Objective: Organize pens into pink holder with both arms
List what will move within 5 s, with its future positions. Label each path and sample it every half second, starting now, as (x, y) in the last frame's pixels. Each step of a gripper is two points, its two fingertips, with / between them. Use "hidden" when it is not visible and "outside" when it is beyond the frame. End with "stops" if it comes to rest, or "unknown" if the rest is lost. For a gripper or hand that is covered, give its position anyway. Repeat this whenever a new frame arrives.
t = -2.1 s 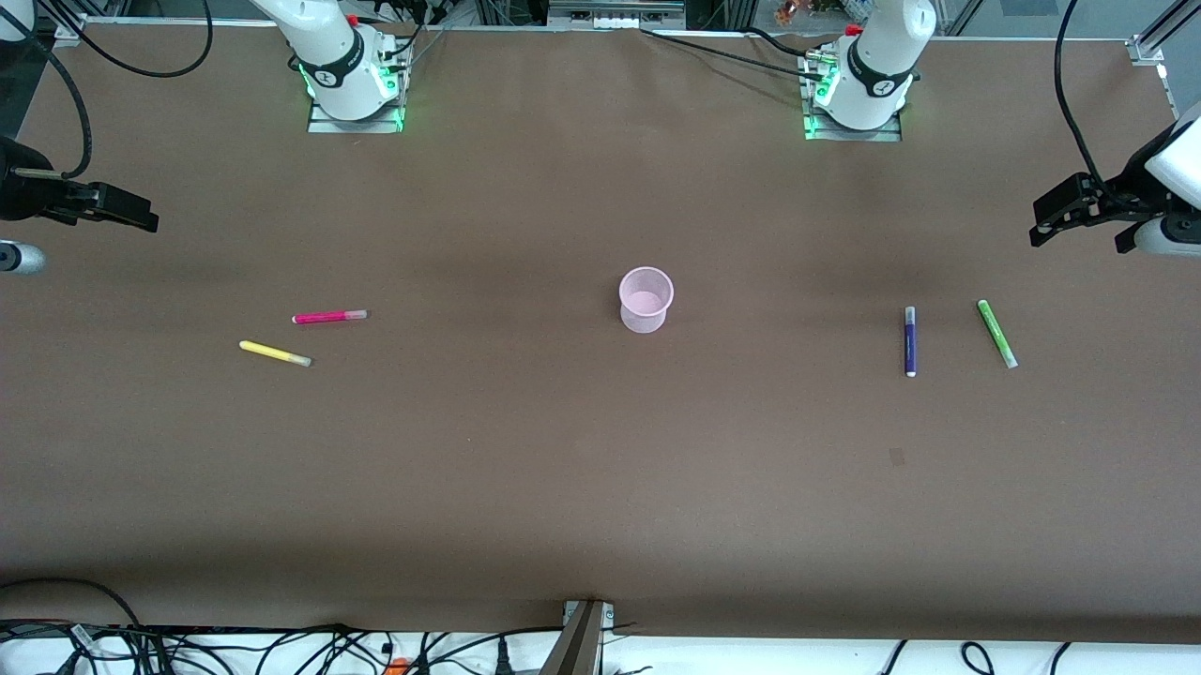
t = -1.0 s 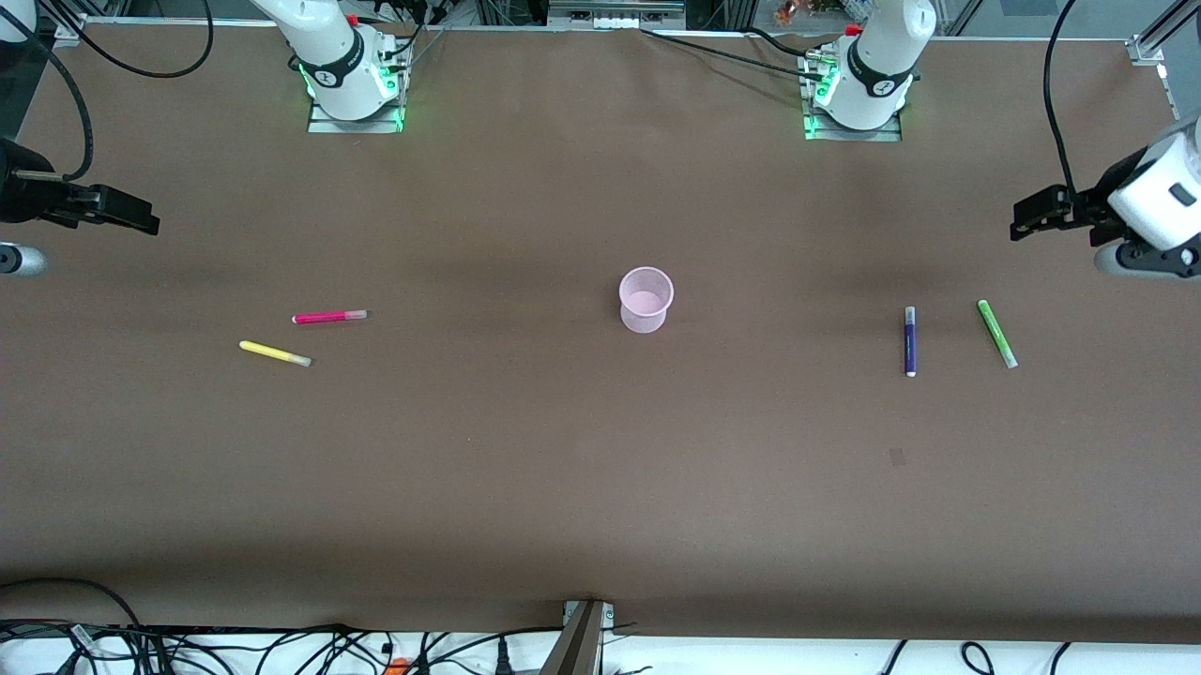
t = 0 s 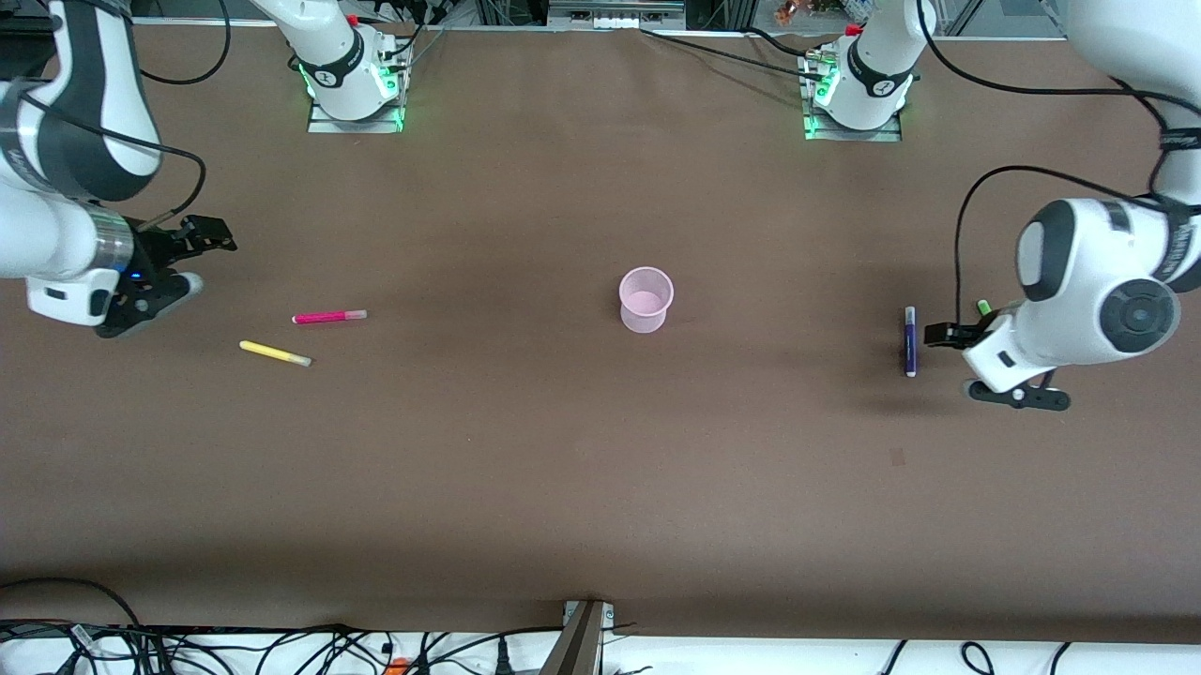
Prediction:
purple pen: (910, 341) (910, 341) (910, 341) (912, 342) (916, 345) (857, 344) (759, 327) (662, 302) (643, 308) stops
robot's left gripper: (933, 340)/(991, 347) (901, 351)/(953, 365) (896, 353)/(945, 365) (903, 357)/(926, 362) (910, 362)/(920, 365) (872, 366)/(882, 370) (718, 341)/(727, 347) (639, 310)/(647, 317) (622, 306)/(630, 313) (626, 318)/(637, 329) (628, 308)/(667, 346)
robot's right gripper: (178, 276)/(229, 246) (229, 302)/(258, 256) (263, 322)/(283, 275) (294, 341)/(305, 293) (302, 337)/(309, 301) (307, 332)/(313, 301) (310, 335)/(316, 304) (314, 327)/(316, 316) (314, 332)/(315, 324) (284, 323)/(287, 314) (261, 313)/(266, 303)

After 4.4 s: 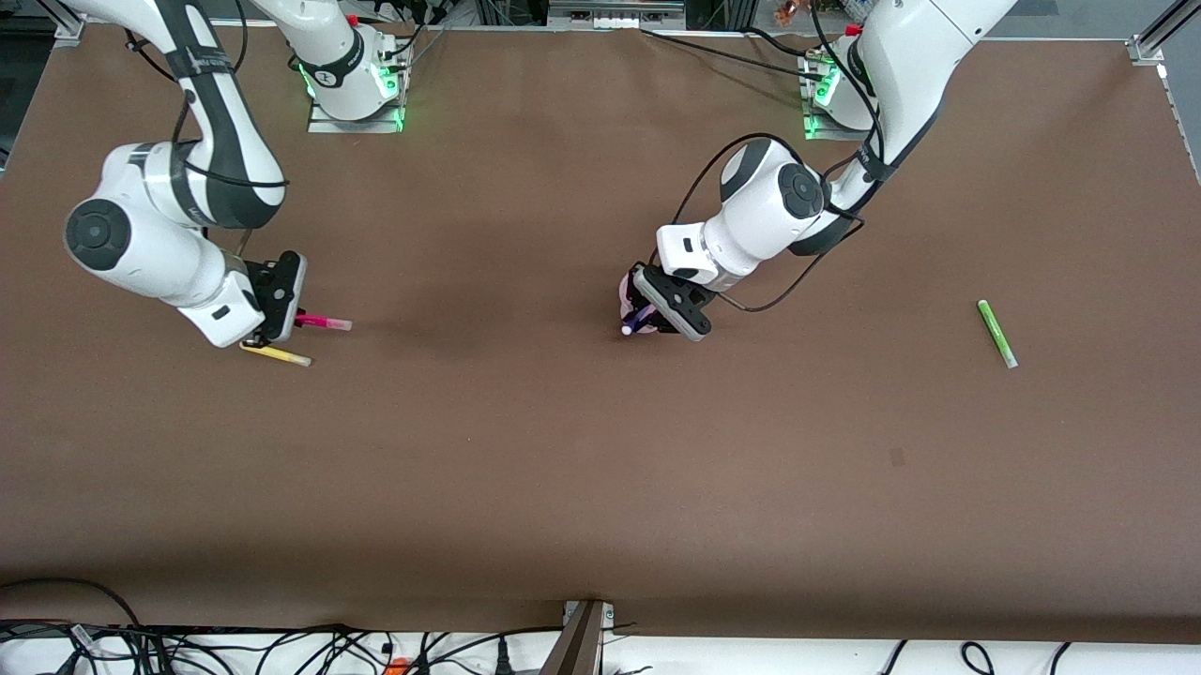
pink pen: (315, 321) (330, 309) (344, 298) (398, 277) (497, 262) (582, 273) (616, 284) (626, 277) (612, 268) stops
robot's left gripper: (628, 320)/(636, 327) (622, 310)/(655, 343) (687, 303)/(728, 342) (849, 288)/(899, 325) (985, 268)/(1060, 292) (1078, 221)/(1173, 226) (1054, 233)/(1138, 234) (1049, 233)/(1132, 233) stops
robot's right gripper: (293, 324)/(296, 315) (266, 319)/(271, 309) (281, 289)/(289, 280) (370, 255)/(379, 248) (482, 233)/(491, 227) (572, 243)/(580, 239) (599, 279)/(607, 275) (615, 274)/(621, 270) (595, 269)/(598, 264) (595, 263)/(597, 258) (601, 261)/(602, 256)

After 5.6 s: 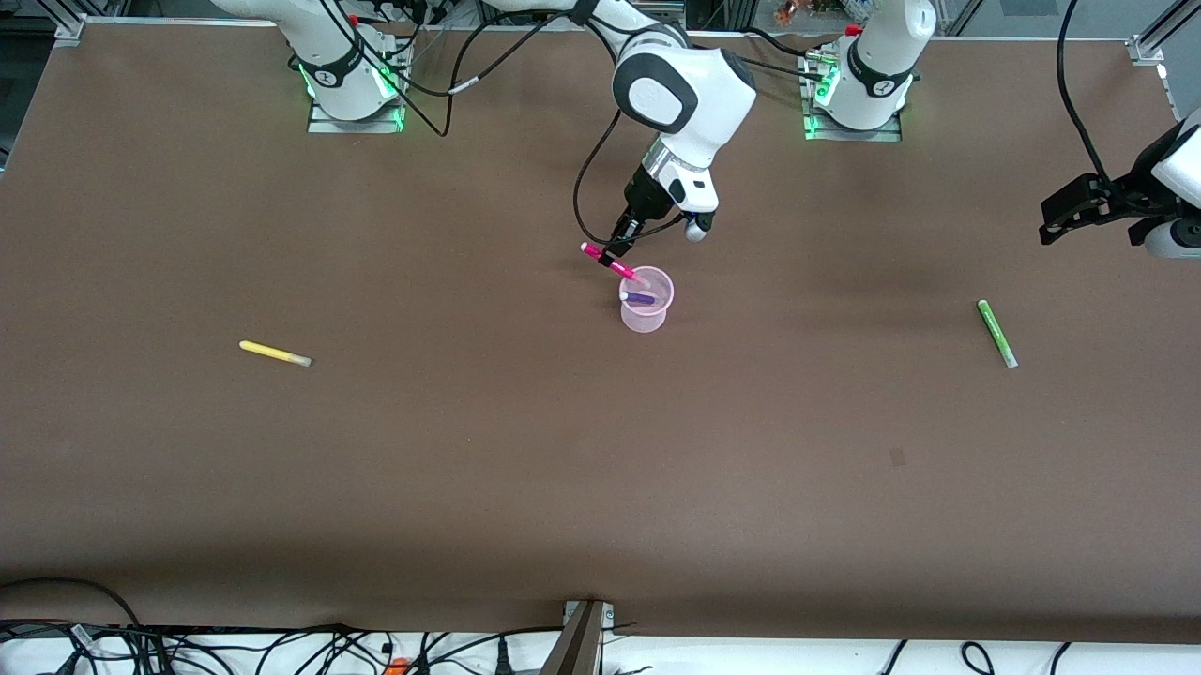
pink pen: (614, 264) (614, 266) (614, 272) (618, 270) (624, 279) (632, 287) (640, 296) stops
robot's right gripper: (603, 265)/(605, 260) (603, 266)/(605, 261) (601, 271)/(603, 266) (608, 271)/(610, 266) (608, 277)/(611, 270) (602, 283)/(614, 258) (521, 266)/(560, 232) (286, 276)/(361, 247) (129, 274)/(207, 260) (135, 273)/(197, 270) (149, 268)/(210, 270)

